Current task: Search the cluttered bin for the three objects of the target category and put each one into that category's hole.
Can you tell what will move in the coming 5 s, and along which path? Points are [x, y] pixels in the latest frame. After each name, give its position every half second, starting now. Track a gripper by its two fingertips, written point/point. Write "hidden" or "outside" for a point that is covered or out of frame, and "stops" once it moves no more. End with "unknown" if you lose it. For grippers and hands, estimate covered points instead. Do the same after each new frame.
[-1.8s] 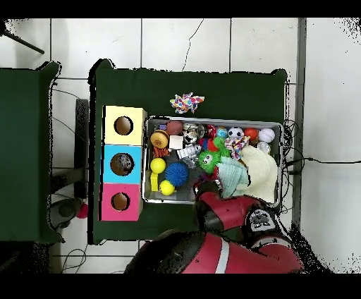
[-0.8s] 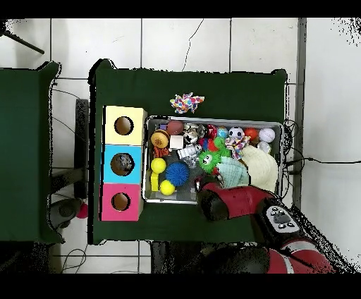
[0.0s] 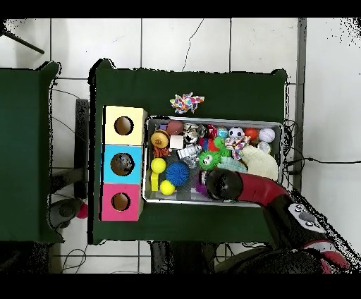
gripper: [207, 174]/[210, 174] [203, 174]/[212, 174] [200, 177]/[209, 177] [199, 180]/[208, 181] [200, 181]/[209, 181] [206, 179]/[215, 179] [208, 180]/[218, 181] [210, 173]/[220, 175] [205, 170]/[214, 173] [208, 164]/[218, 164] [212, 162]/[222, 160]

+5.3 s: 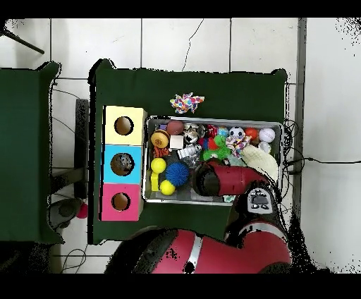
green spiky toy with eyes: [213, 159] [218, 159] [215, 161] [207, 160] [199, 162] [193, 164] [189, 167] [184, 168] [182, 165] [182, 159] [173, 160]
light blue cloth: [236, 177] [238, 178] [237, 178] [233, 177] [227, 176] [224, 176] stops
silver ribbed metal object: [188, 152] [187, 152] [186, 152] [185, 152] [184, 152] [182, 152] [180, 153] [180, 154] [182, 154] stops
gripper: [219, 161]/[223, 160] [226, 159]/[226, 159] [217, 164]/[217, 164] [205, 165]/[205, 165] [193, 166]/[193, 166] [187, 168]/[187, 168] [183, 172]/[183, 172] [179, 175]/[179, 175] [178, 172]/[178, 172] [177, 169]/[181, 171] [175, 167]/[184, 171]

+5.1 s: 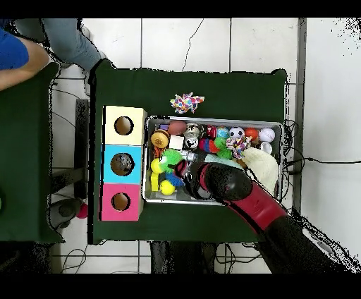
light blue cloth: [223, 176] [223, 176] [223, 176] [229, 176] [232, 175] [232, 174] [232, 174] [232, 174] [232, 174] [233, 174] [235, 176]
multicolored caterpillar toy: hidden hidden [209, 170] [210, 169] [211, 166] [212, 164] stops
gripper: [175, 167]/[184, 172] [191, 173]/[201, 175] [211, 173]/[222, 172] [221, 168]/[231, 166] [221, 161]/[230, 159] [223, 158]/[230, 158] [227, 157]/[227, 157] [228, 156]/[228, 156] [229, 156]/[229, 156] [230, 156]/[230, 156] [234, 163]/[237, 163]

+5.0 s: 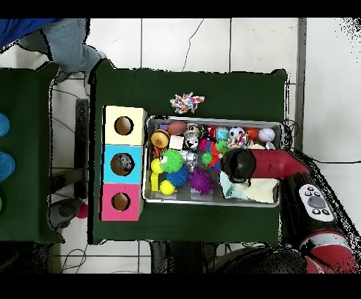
light blue cloth: [235, 175] [236, 177] [234, 177] [230, 176] [225, 176] [223, 176] [220, 176] [219, 175] [217, 176] stops
multicolored caterpillar toy: [214, 162] [214, 162] [212, 163] [210, 164] [208, 164] [207, 165] [205, 166] [204, 167] [203, 168] [202, 169] hidden
gripper: [234, 163]/[236, 163] [230, 164]/[240, 163] [225, 163]/[234, 163] [216, 157]/[225, 159] [211, 157]/[220, 160] [209, 159]/[217, 162] [205, 158]/[213, 161] [205, 160]/[213, 164] [203, 160]/[210, 164] [201, 163]/[210, 166] [196, 173]/[207, 174]

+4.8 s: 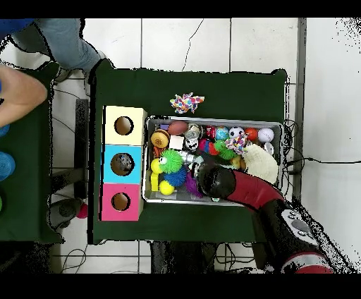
gripper: [198, 168]/[208, 169] [198, 175]/[210, 176] [209, 167]/[220, 168] [219, 158]/[230, 161] [217, 150]/[227, 153] [210, 149]/[220, 152] [204, 151]/[214, 154] [198, 153]/[207, 156] [197, 151]/[206, 154] stops

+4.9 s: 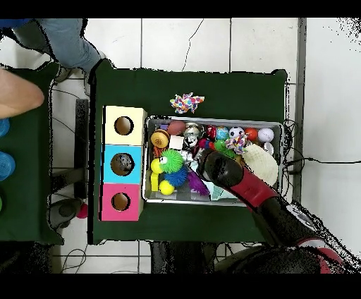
gripper: [196, 150]/[205, 154] [191, 151]/[199, 155] [187, 154]/[196, 158] [186, 154]/[195, 158] [186, 154]/[195, 157] [190, 148]/[199, 151] [189, 149]/[198, 151] [188, 149]/[198, 152] [188, 150]/[197, 152] [188, 153]/[197, 155] [188, 158]/[198, 160]

